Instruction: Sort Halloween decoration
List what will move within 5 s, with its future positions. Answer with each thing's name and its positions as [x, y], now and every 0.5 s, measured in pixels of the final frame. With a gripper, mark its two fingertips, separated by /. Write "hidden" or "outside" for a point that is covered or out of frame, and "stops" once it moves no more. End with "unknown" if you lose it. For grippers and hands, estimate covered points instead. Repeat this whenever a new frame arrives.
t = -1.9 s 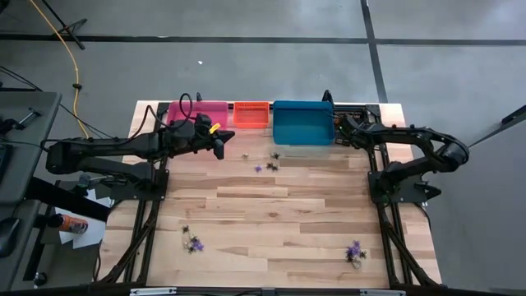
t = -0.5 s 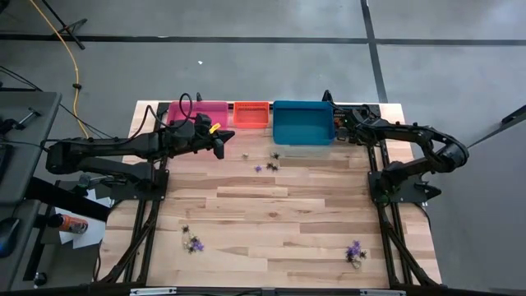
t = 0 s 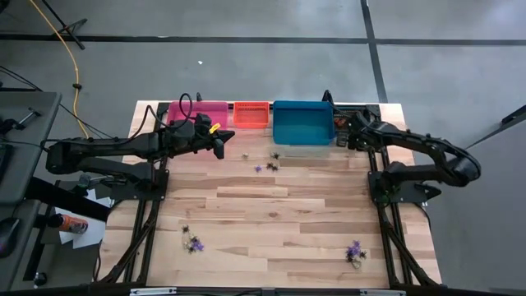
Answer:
small silver skull ornament: hidden hidden [298, 132] [281, 139] [273, 142] [229, 137] [209, 128] [211, 133] [211, 134] hidden hidden
robot's left gripper: [234, 133]/[234, 133] [233, 132]/[233, 132] [236, 133]/[236, 133] [237, 135]/[237, 135] [220, 114]/[220, 114] [211, 109]/[211, 109] [212, 110]/[212, 110] [213, 111]/[213, 111] [213, 111]/[213, 111] [219, 114]/[219, 114] [238, 134]/[238, 134]
robot's right gripper: [351, 147]/[353, 147] [326, 155]/[328, 155] [298, 133]/[298, 131] [283, 137]/[283, 135] [273, 142]/[273, 140] [222, 140]/[223, 138] [207, 127]/[208, 126] [208, 128]/[213, 124] [228, 130]/[231, 121] [271, 164]/[272, 157] [285, 154]/[286, 145]

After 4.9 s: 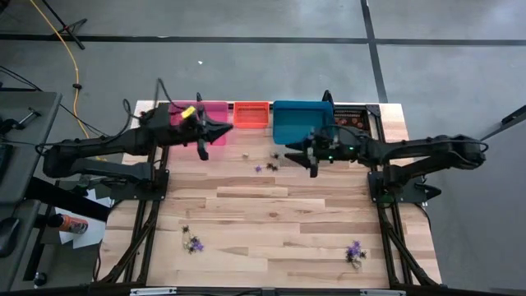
small silver skull ornament: [245, 155] [245, 155] [245, 155] [245, 155] [245, 155] [245, 155] [245, 155] hidden hidden [253, 146] [248, 145]
robot's left gripper: [233, 127]/[233, 127] [247, 151]/[247, 151] [247, 151]/[247, 151] [246, 143]/[247, 146] [245, 148]/[245, 156] [247, 155]/[246, 163] [245, 160]/[245, 162] [245, 159]/[245, 161] [252, 145]/[252, 147] [252, 146]/[252, 148] [248, 143]/[248, 145]

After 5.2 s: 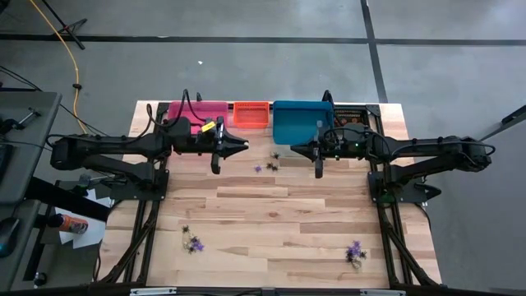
small silver skull ornament: [247, 144] [230, 139] [213, 133] [199, 129] [199, 129] hidden [199, 129] [199, 129] [199, 129] hidden hidden
robot's left gripper: [248, 143]/[248, 145] [215, 117]/[216, 118] [197, 129]/[199, 129] [195, 127]/[200, 128] [206, 106]/[213, 106] [231, 136]/[231, 140] [232, 155]/[232, 155] [232, 155]/[232, 155] [232, 156]/[232, 156] [232, 152]/[232, 152] [231, 149]/[231, 149]
robot's right gripper: [291, 149]/[291, 149] [291, 148]/[291, 148] [292, 146]/[292, 146] [292, 147]/[292, 147] [292, 143]/[292, 143] [292, 140]/[292, 140] [292, 140]/[292, 140] [292, 163]/[292, 162] [336, 252]/[338, 247] [349, 274]/[356, 270] [350, 267]/[358, 264]

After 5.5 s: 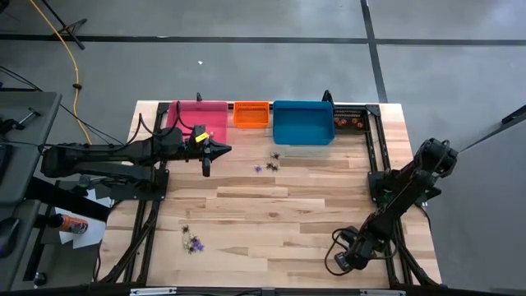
small silver skull ornament: hidden hidden hidden hidden hidden hidden hidden hidden [290, 169] [286, 144] [278, 142]
robot's left gripper: [231, 149]/[231, 149] [231, 149]/[231, 149] [231, 149]/[231, 149] [231, 150]/[231, 150] [231, 150]/[231, 150] [231, 151]/[231, 151] [230, 149]/[230, 149] [231, 145]/[231, 145] [231, 135]/[231, 135] [251, 146]/[251, 146] [243, 132]/[243, 132]
robot's right gripper: [352, 267]/[360, 263] [352, 266]/[360, 263] [350, 270]/[358, 266] [353, 267]/[359, 265] [355, 266]/[357, 265] [355, 267]/[357, 266] [357, 269]/[358, 267] [326, 236]/[327, 234] [289, 171]/[290, 169] [285, 142]/[286, 140] [284, 142]/[284, 140]

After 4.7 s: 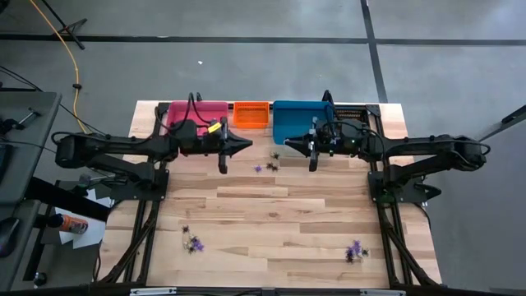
small silver skull ornament: [285, 141] [273, 142] [235, 131] [213, 124] hidden hidden hidden hidden hidden hidden hidden
robot's left gripper: [252, 143]/[252, 143] [225, 117]/[225, 117] [218, 115]/[218, 115] [217, 115]/[217, 115] [218, 115]/[218, 115] [220, 117]/[220, 117] [225, 122]/[225, 122] [231, 134]/[231, 134] [233, 143]/[233, 143] stops
robot's right gripper: [285, 142]/[286, 140] [273, 143]/[273, 141] [225, 129]/[226, 127] [212, 125]/[214, 124] [212, 127]/[216, 122] [262, 147]/[263, 139] [282, 151]/[282, 144] [281, 153]/[280, 144] [280, 146]/[280, 145] [279, 146]/[279, 145] [269, 139]/[269, 139]

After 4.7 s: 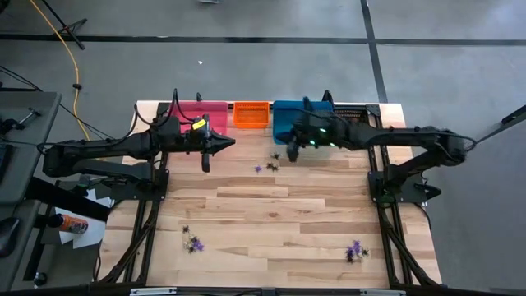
robot's right gripper: [275, 137]/[276, 137] [267, 148]/[269, 146] [272, 153]/[277, 150] [269, 155]/[274, 152] [268, 153]/[273, 151] [268, 154]/[274, 151] [268, 157]/[274, 155] [270, 159]/[275, 156] [273, 158]/[275, 158] [273, 158]/[274, 158] [260, 150]/[260, 150]

